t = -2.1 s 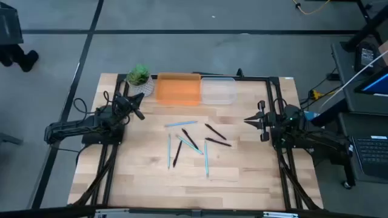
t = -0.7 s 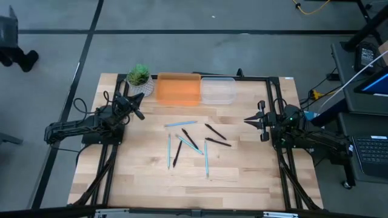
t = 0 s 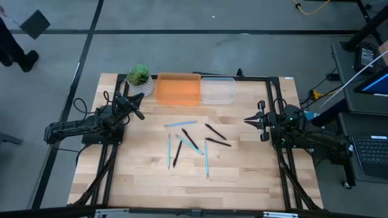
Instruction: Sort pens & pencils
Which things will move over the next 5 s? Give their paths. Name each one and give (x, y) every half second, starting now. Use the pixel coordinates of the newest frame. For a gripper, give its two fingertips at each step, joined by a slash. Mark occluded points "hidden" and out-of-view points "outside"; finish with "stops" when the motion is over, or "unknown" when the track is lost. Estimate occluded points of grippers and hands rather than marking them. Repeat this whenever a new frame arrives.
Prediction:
robot's left gripper: (144, 94)/(145, 94) (144, 94)/(145, 94) (144, 94)/(145, 94) (144, 94)/(145, 94) (145, 94)/(146, 95) (153, 113)/(154, 115) (155, 119)/(155, 120) (155, 115)/(155, 116) (169, 109)/(169, 111) (176, 111)/(176, 112) (175, 115)/(175, 116)
robot's right gripper: (244, 122)/(244, 120) (244, 122)/(244, 120) (244, 122)/(244, 120) (244, 122)/(244, 120) (245, 121)/(244, 119) (244, 120)/(244, 118) (244, 121)/(244, 120) (247, 117)/(247, 115) (245, 111)/(245, 109) (238, 112)/(238, 110) (234, 115)/(234, 114)

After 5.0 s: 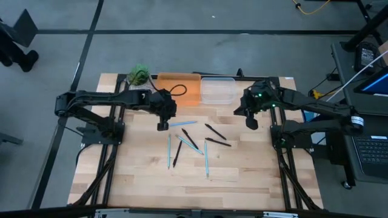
robot's left gripper: (175, 115)/(175, 116) (175, 119)/(175, 119) (174, 116)/(174, 119) (176, 121)/(176, 125) (176, 123)/(176, 127) (176, 124)/(176, 127) (176, 127)/(176, 130) (176, 127)/(176, 130) (176, 128)/(176, 129) stops

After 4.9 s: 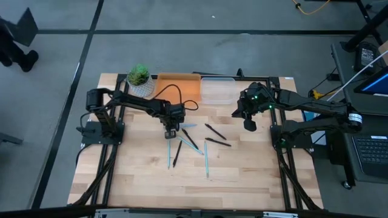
light blue pencil: (181, 126) (181, 124) (182, 115) (179, 106) (184, 99) (182, 95) (178, 90) (175, 86) (175, 86) (174, 89) (172, 93)
robot's left gripper: (175, 127)/(175, 127) (176, 124)/(176, 124) (177, 113)/(177, 113) (175, 106)/(176, 107) (181, 100)/(181, 101) (180, 96)/(180, 96) (175, 91)/(175, 91) (172, 88)/(172, 88) (172, 87)/(172, 88) (169, 90)/(169, 91) (168, 97)/(168, 98)

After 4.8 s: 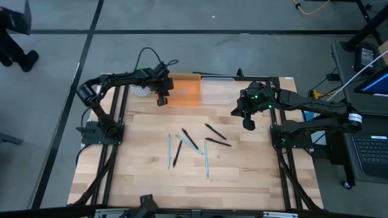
robot's left gripper: (169, 95)/(169, 95) (168, 97)/(168, 98) (169, 93)/(169, 96) (173, 88)/(173, 90) (180, 94)/(180, 97) (184, 99)/(184, 102) (182, 108)/(182, 111) (179, 119)/(178, 123) (179, 126)/(178, 130) (182, 133)/(181, 136) (184, 140)/(183, 143)

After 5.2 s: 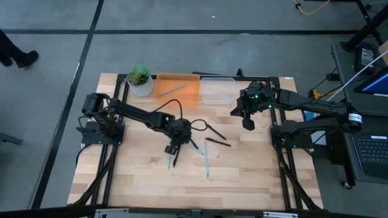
teal pencil: (190, 145) (190, 145) (190, 145) (190, 145) (190, 144) (190, 144) (188, 140) (186, 131) (183, 116) (180, 103) (177, 97)
robot's left gripper: (185, 141)/(184, 144) (186, 140)/(185, 143) (186, 140)/(185, 143) (186, 141)/(185, 143) (185, 142)/(185, 142) (185, 141)/(185, 142) (185, 138)/(184, 139) (181, 129)/(181, 129) (179, 115)/(179, 116) (175, 102)/(175, 103) (175, 97)/(175, 97)
robot's right gripper: (231, 115)/(230, 114) (230, 119)/(230, 118) (230, 121)/(230, 120) (230, 121)/(230, 120) (230, 121)/(230, 120) (230, 121)/(230, 120) (231, 121)/(230, 120) stops

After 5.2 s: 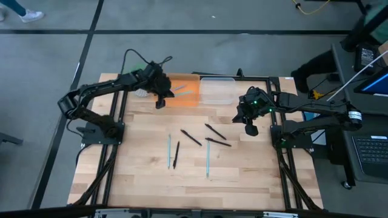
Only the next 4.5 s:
robot's left gripper: (174, 95)/(174, 96) (171, 90)/(171, 90) (169, 87)/(169, 88) (172, 86)/(172, 87) (174, 89)/(174, 89) (172, 91)/(172, 92) (173, 90)/(174, 93) (172, 92)/(172, 95) (173, 91)/(173, 94) (175, 105)/(175, 108)

